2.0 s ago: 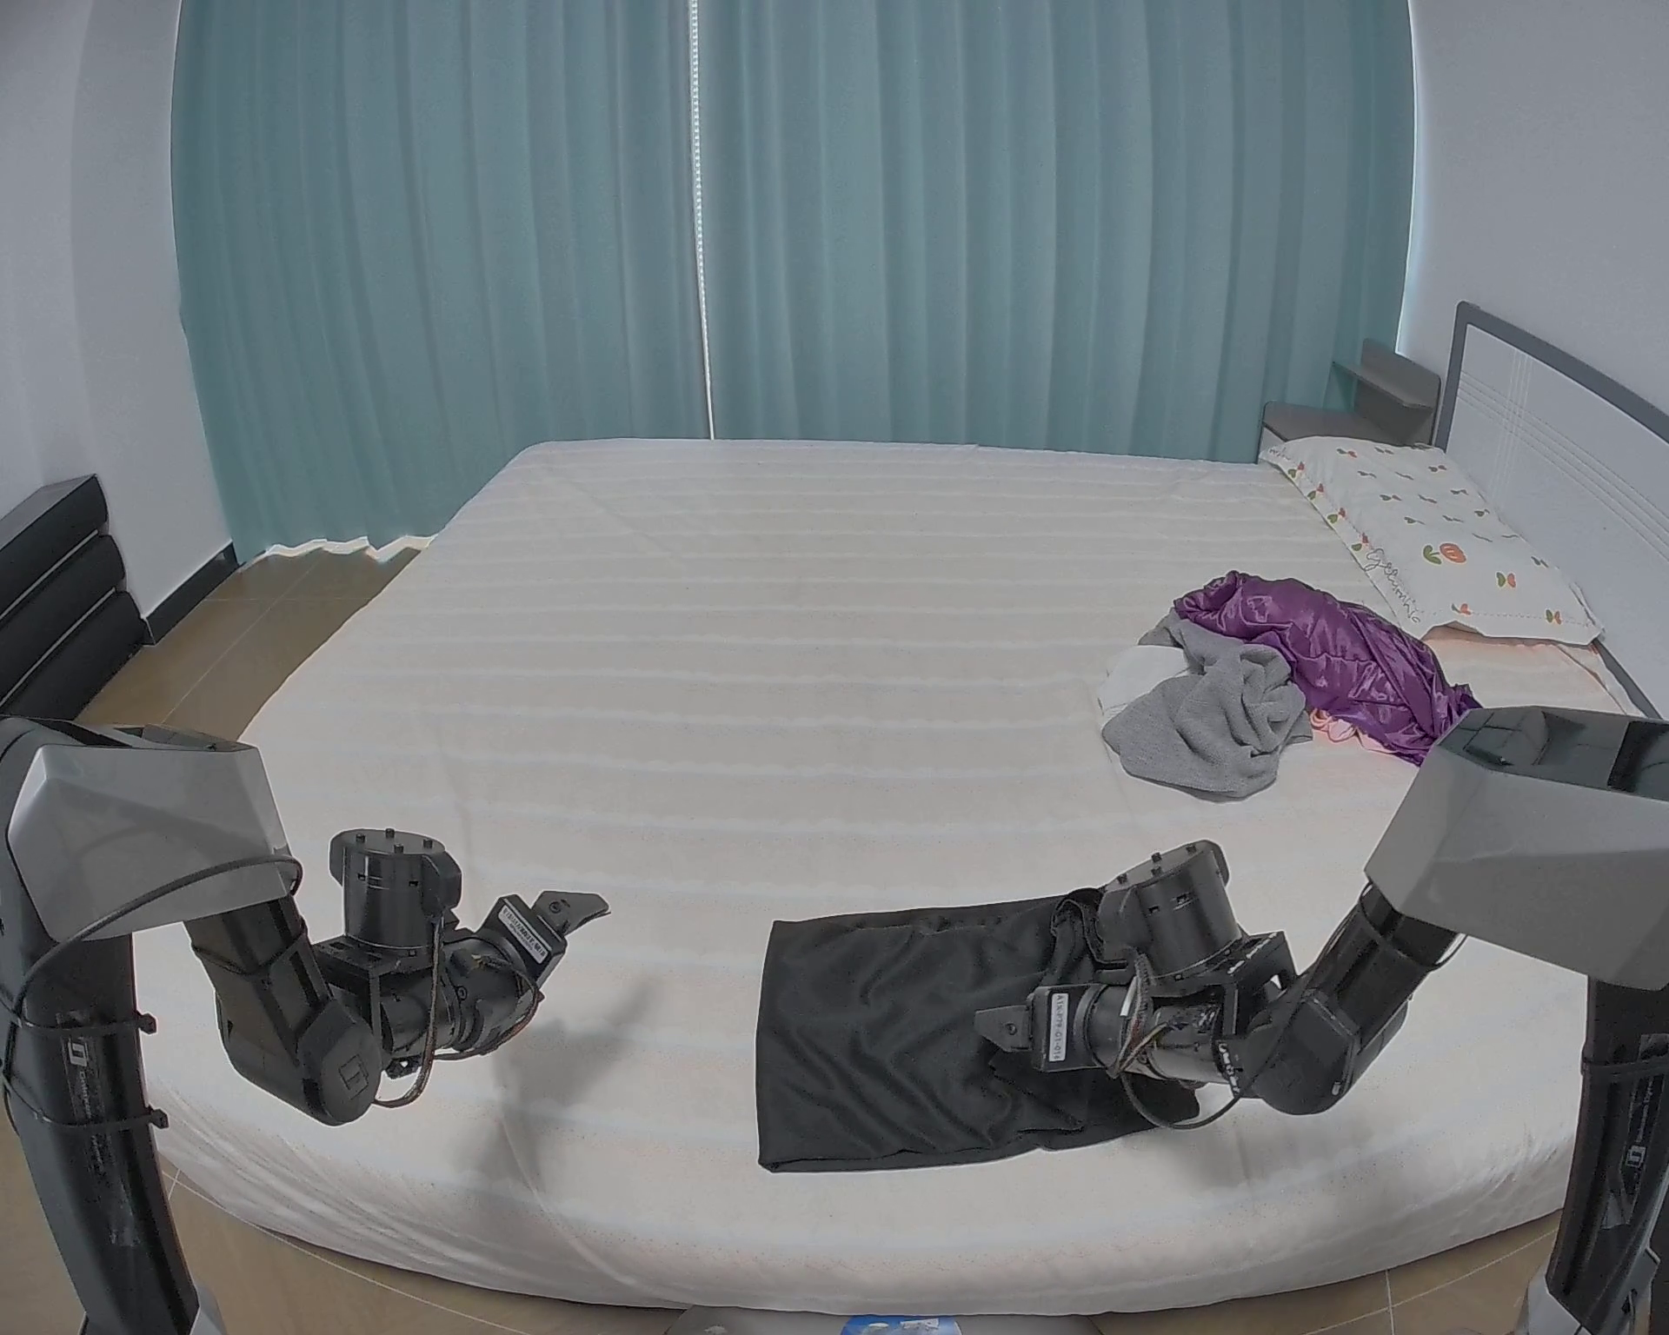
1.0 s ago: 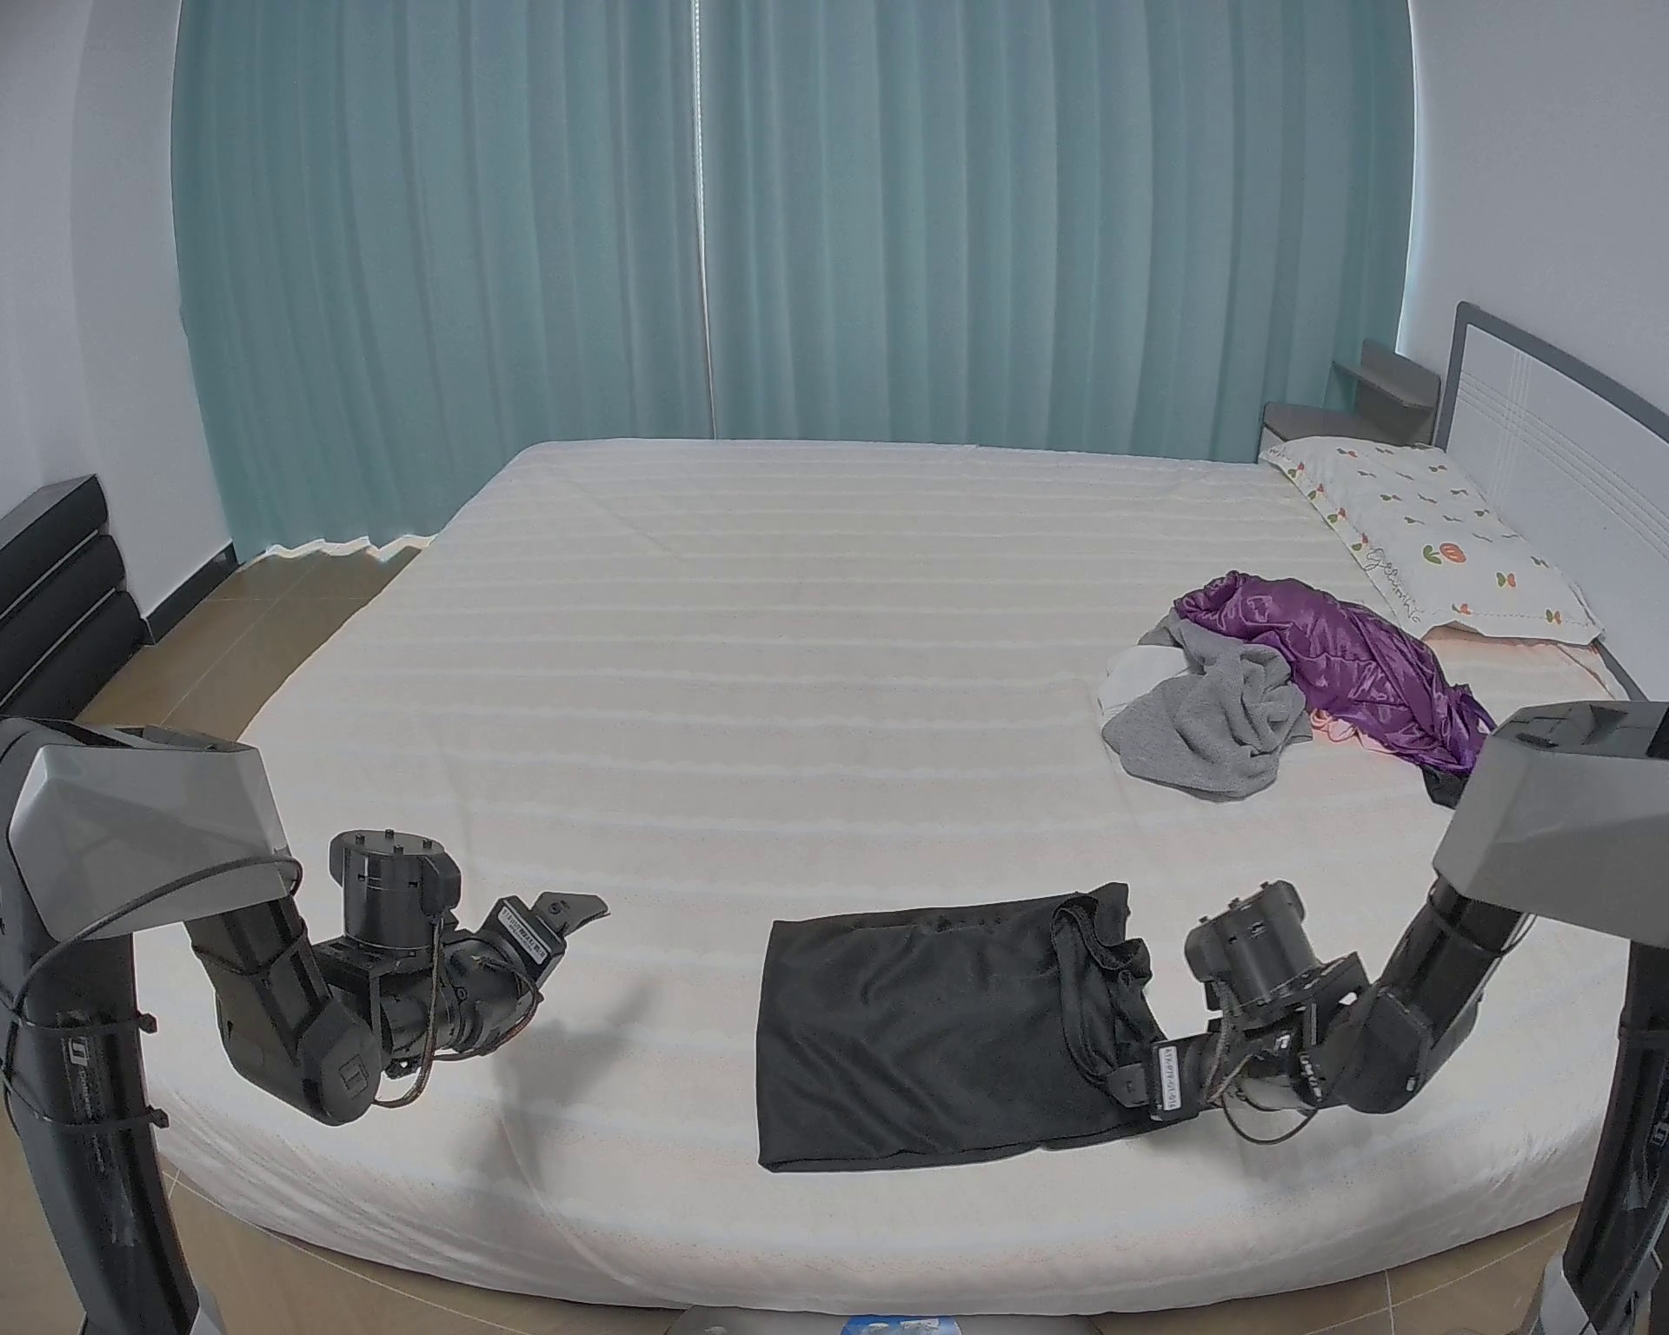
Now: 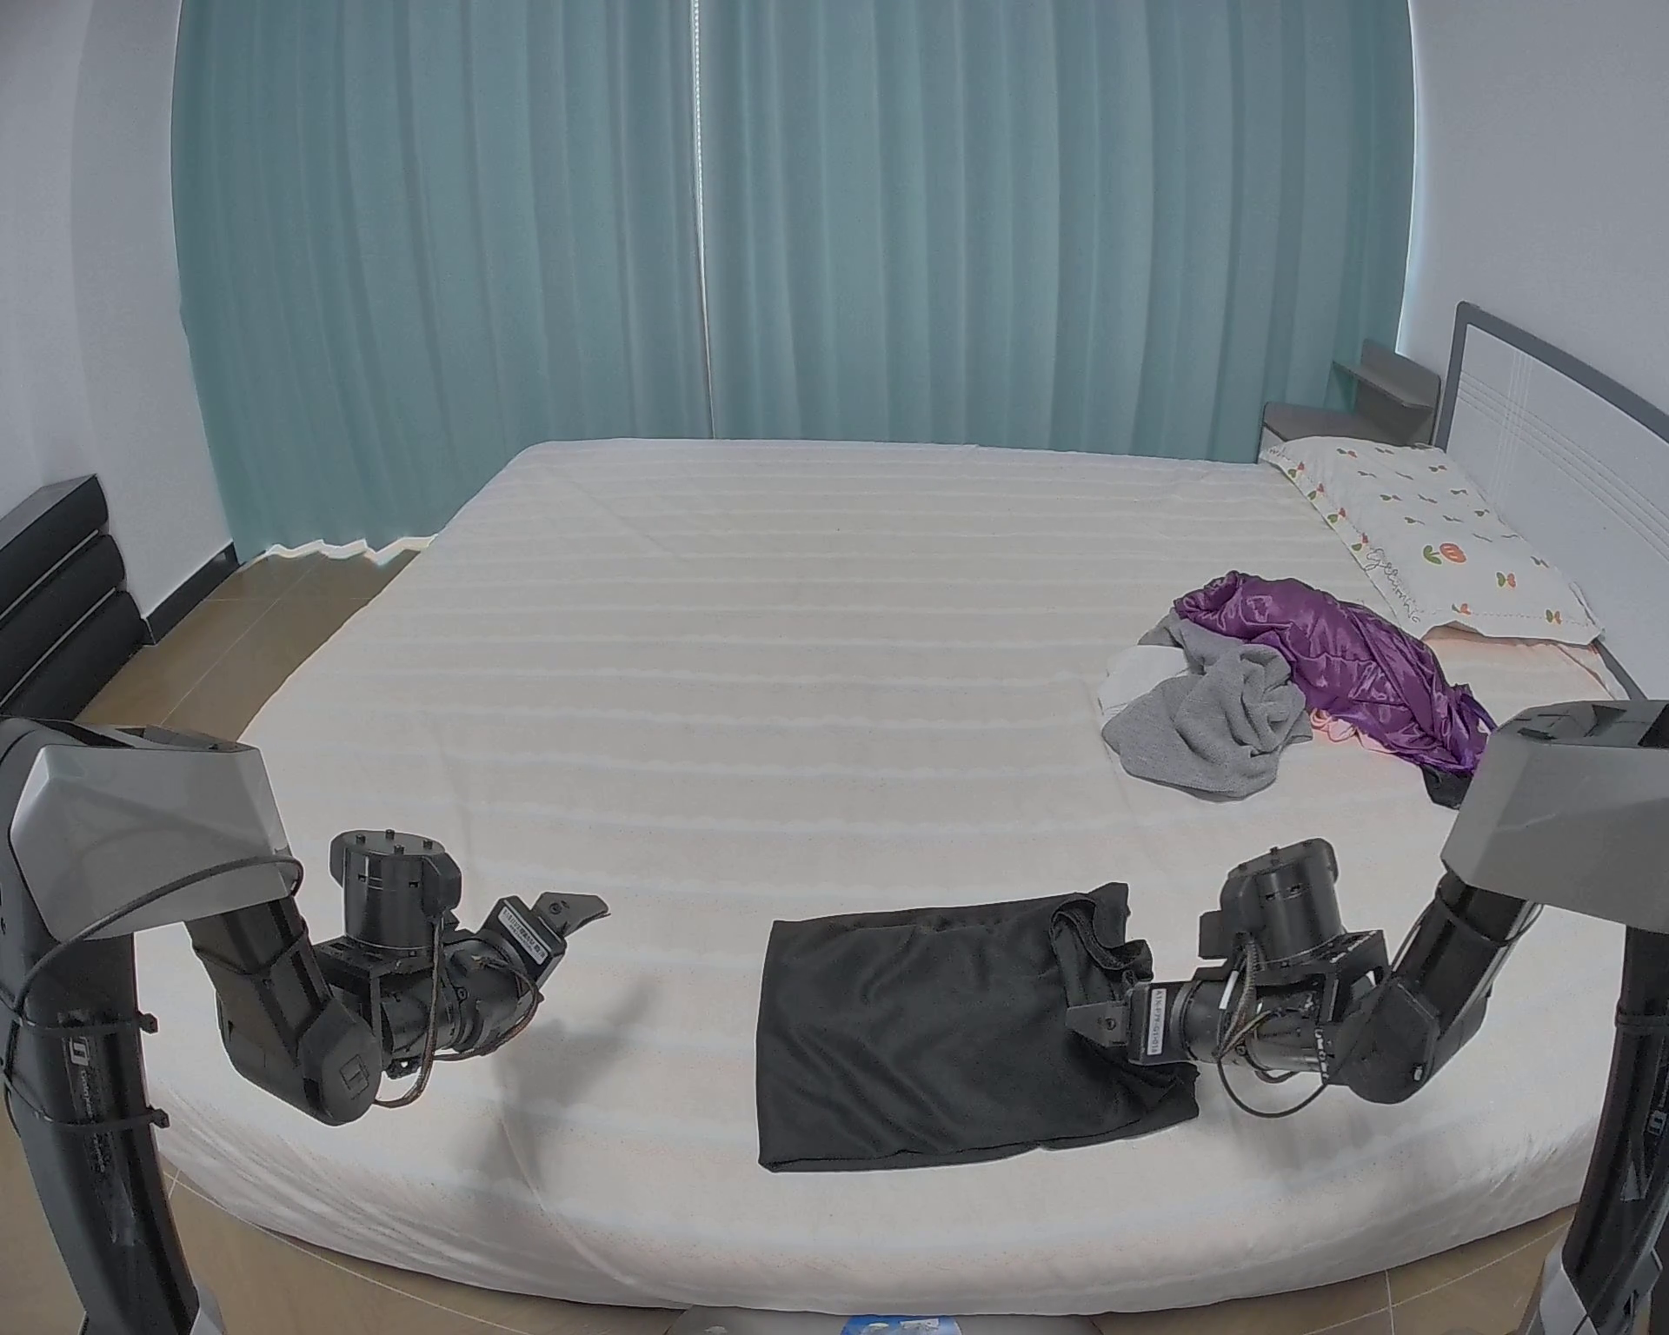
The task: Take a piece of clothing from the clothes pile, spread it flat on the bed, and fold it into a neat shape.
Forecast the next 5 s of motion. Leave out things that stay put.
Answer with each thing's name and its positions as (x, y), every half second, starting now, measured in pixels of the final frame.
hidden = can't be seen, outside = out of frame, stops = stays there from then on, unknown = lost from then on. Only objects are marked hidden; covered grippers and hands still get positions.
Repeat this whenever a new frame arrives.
robot's left gripper: (551, 955) (552, 955) (552, 955) (552, 955) (552, 955) (552, 950) (614, 903) (750, 912) (785, 928) (766, 916) (765, 919)
robot's right gripper: (1151, 1014) (1172, 1015) (1257, 997) (1173, 897) (1108, 889) (1148, 882) (1161, 888) stops

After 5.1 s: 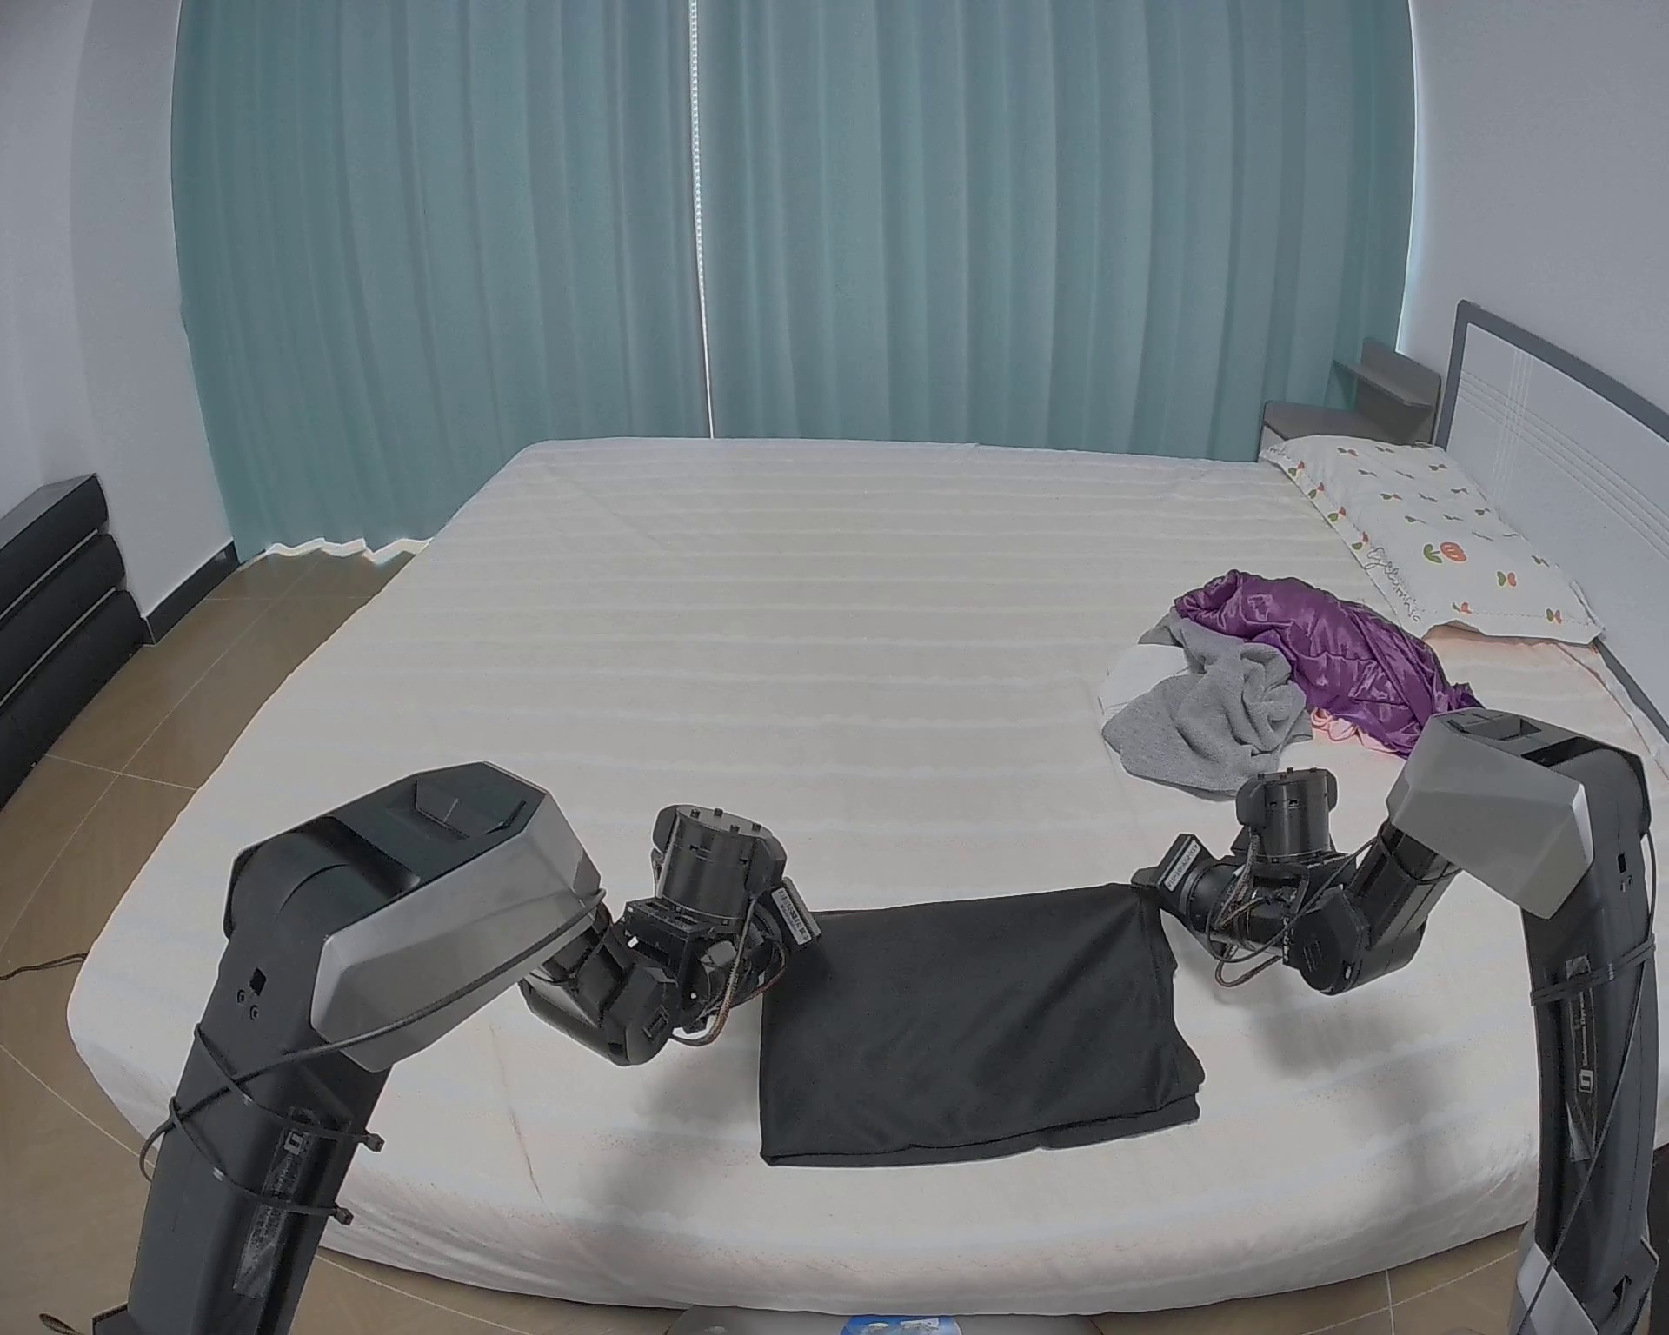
robot's left gripper: (765, 919) (733, 925) (656, 963) stops
robot's right gripper: (1162, 891) (1188, 911) (1201, 1024) (1186, 1059) (1217, 1078) (1223, 1085) (1219, 1016) (1186, 925) (1156, 886) (1161, 882) (1167, 877)

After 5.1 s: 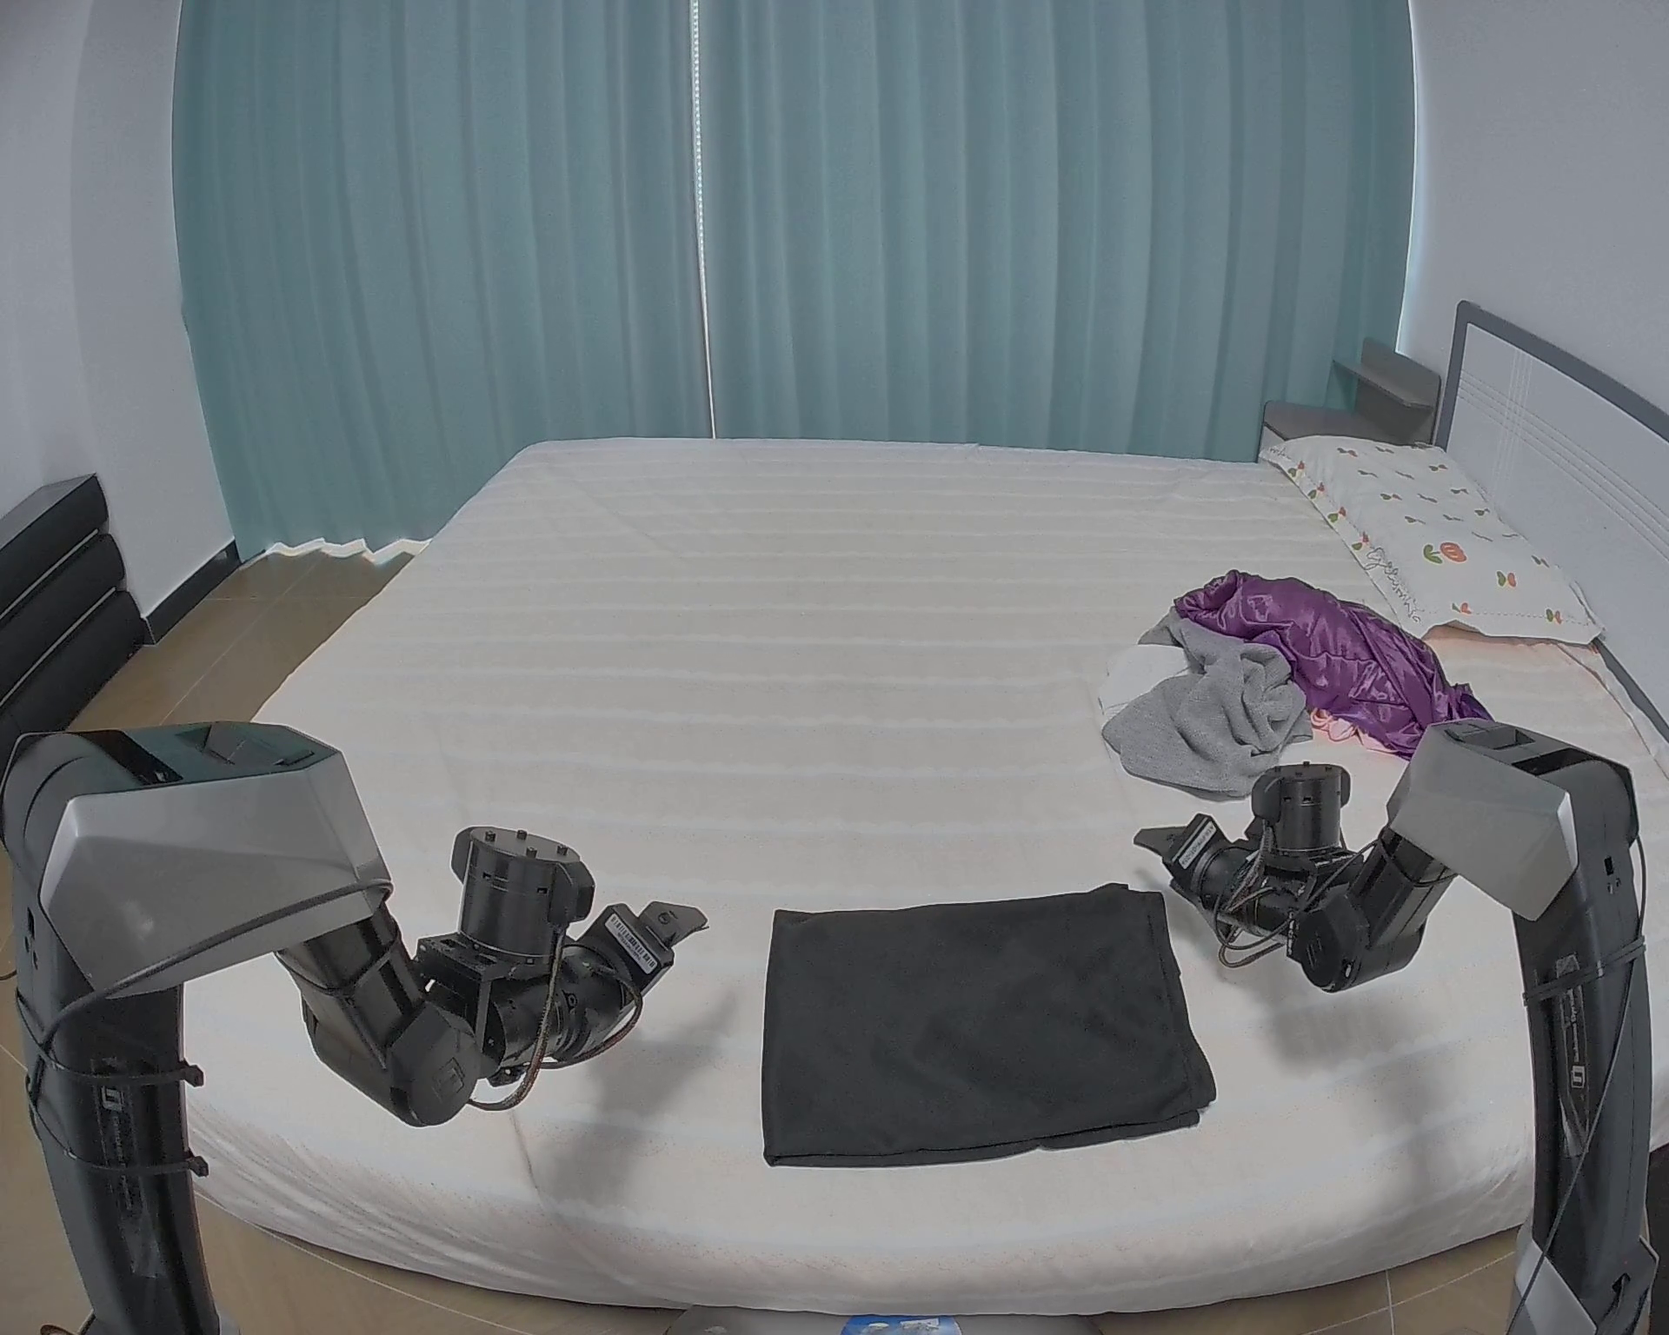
black garment: (981, 1027) (981, 1027) (956, 1031) (916, 1036) (884, 1040) stops
robot's left gripper: (643, 966) (643, 966) (650, 970) (667, 975) (674, 1001) (687, 1013) (686, 1013) (683, 1012) (680, 1009) (669, 1007) (649, 997)
robot's right gripper: (1174, 867) (1242, 917) (1273, 949) (1268, 968) (1263, 976) stops

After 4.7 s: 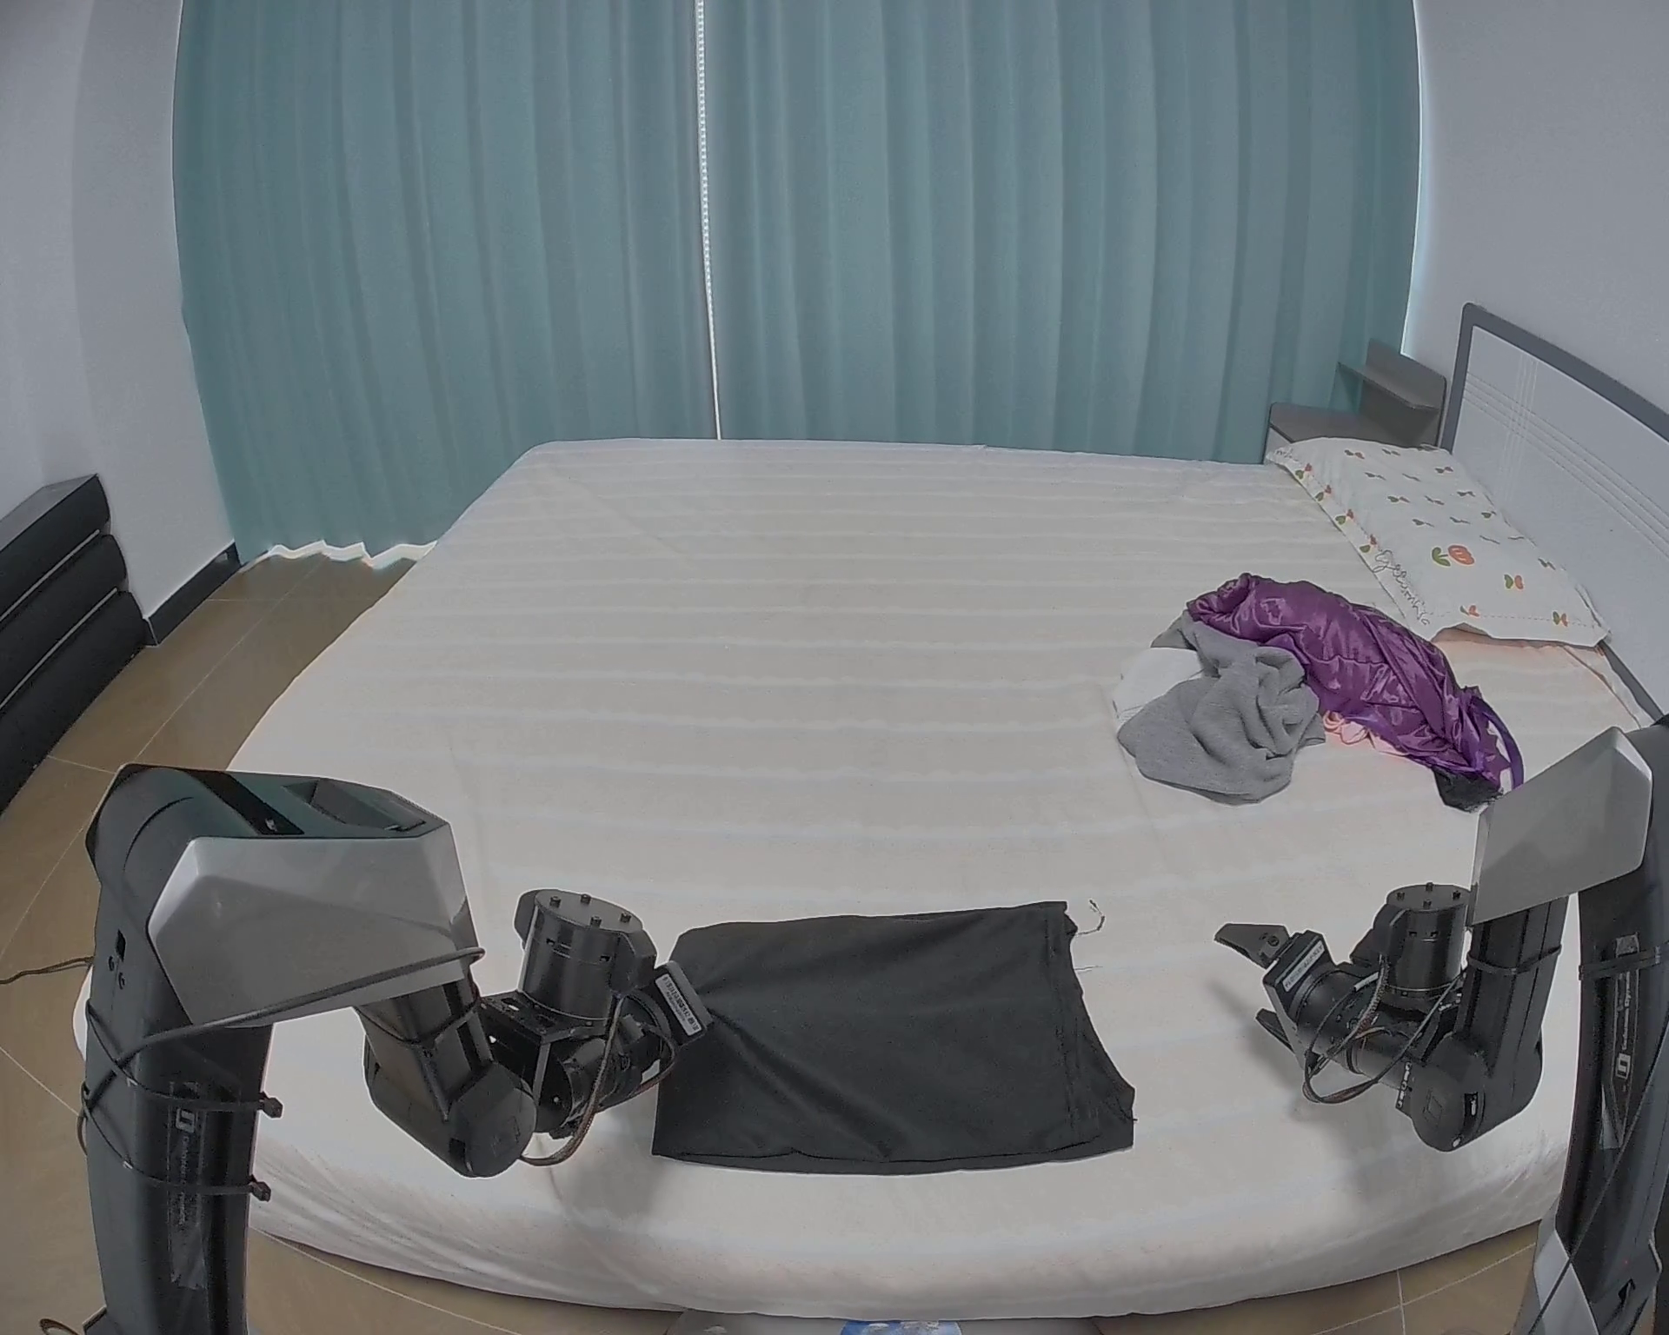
black garment: (884, 1040) (868, 1040) (855, 1038) (852, 1045) stops
robot's left gripper: (659, 1002) (644, 995) (633, 986) (633, 988) (633, 990) (627, 984) (588, 941) (488, 816) (239, 683) (70, 748) outside
robot's right gripper: (1260, 984) (1260, 984) (1260, 985) (1260, 986) (1259, 989) (1259, 989) (1284, 977) (1420, 832) (1561, 845) (1611, 1040) outside

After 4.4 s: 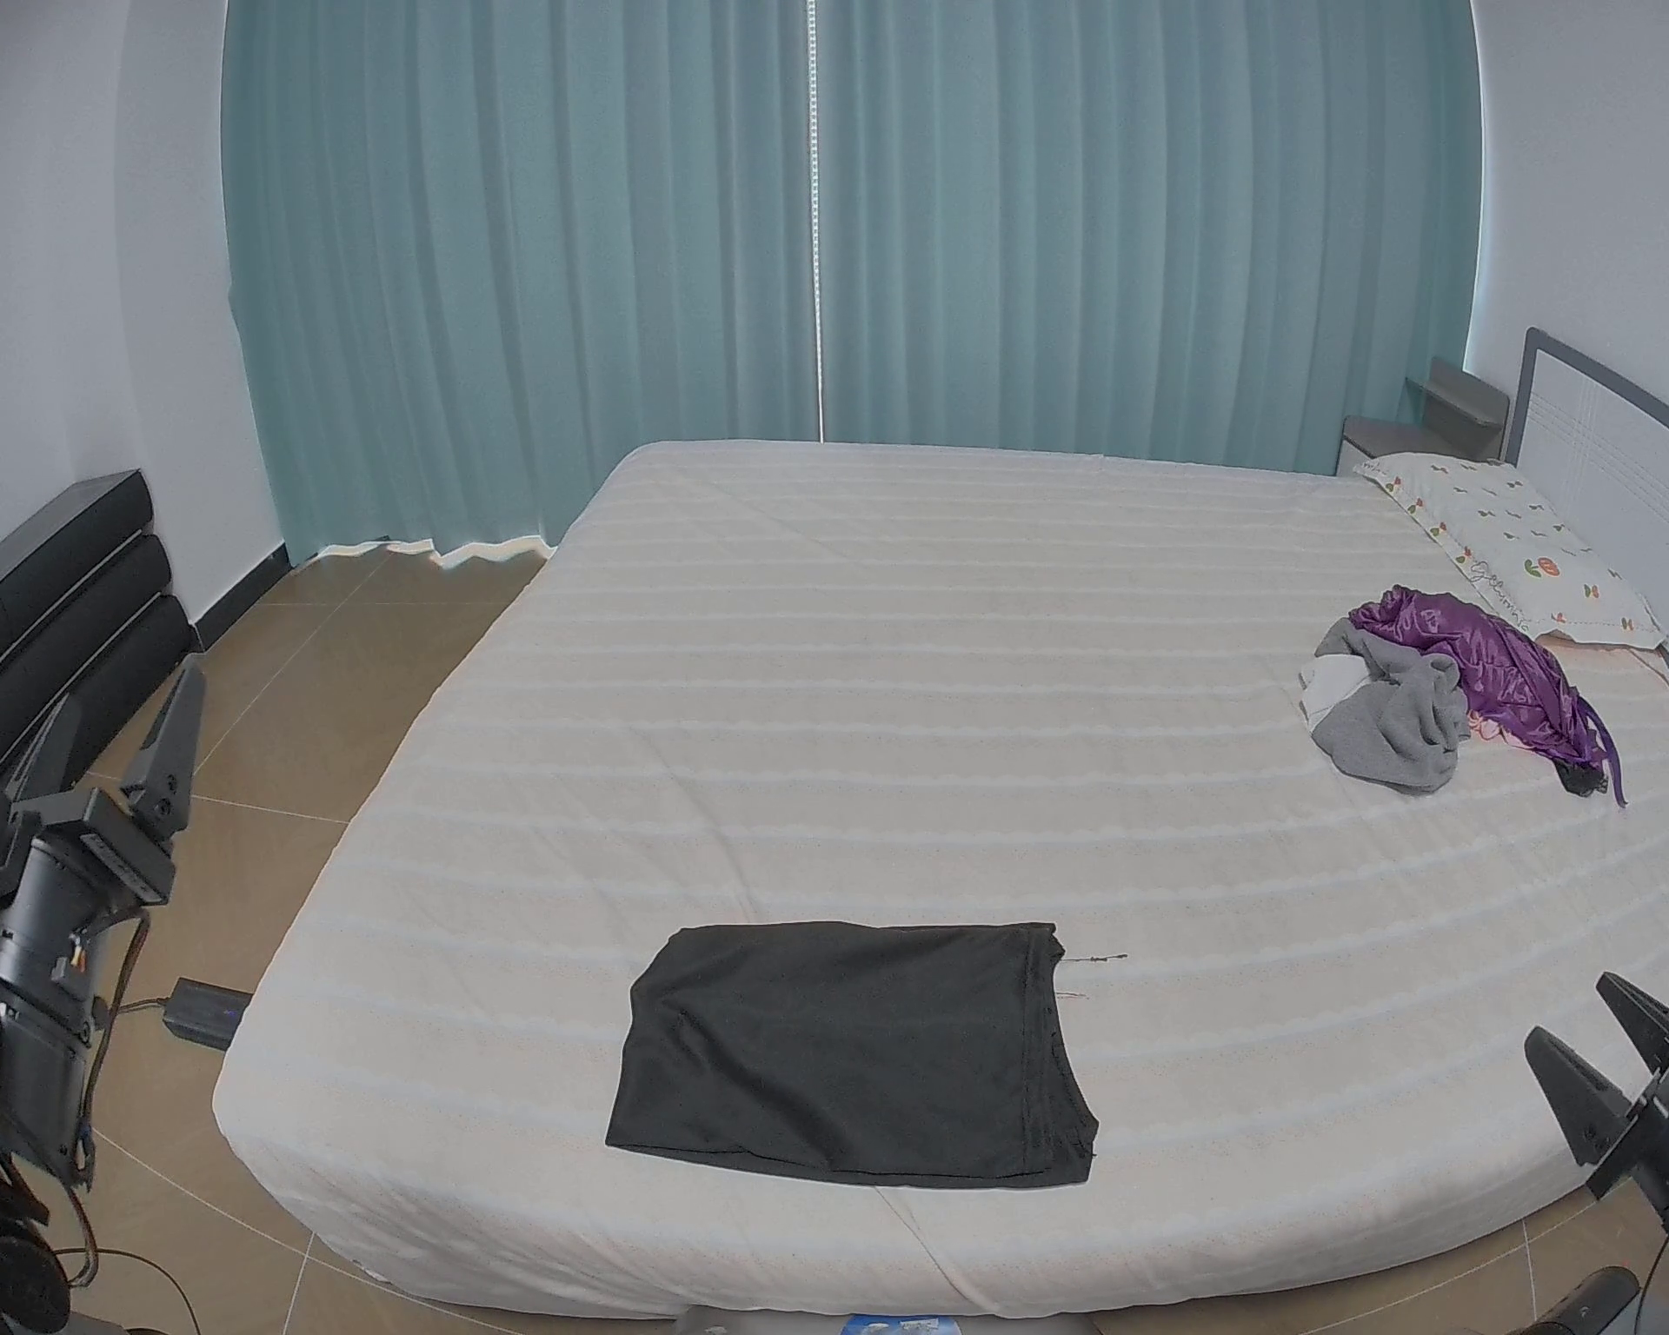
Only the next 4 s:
robot's left gripper: (102, 726) outside outside outside (119, 1170) (130, 1180) stops
robot's right gripper: (1595, 1025) outside outside outside (1619, 1128) stops

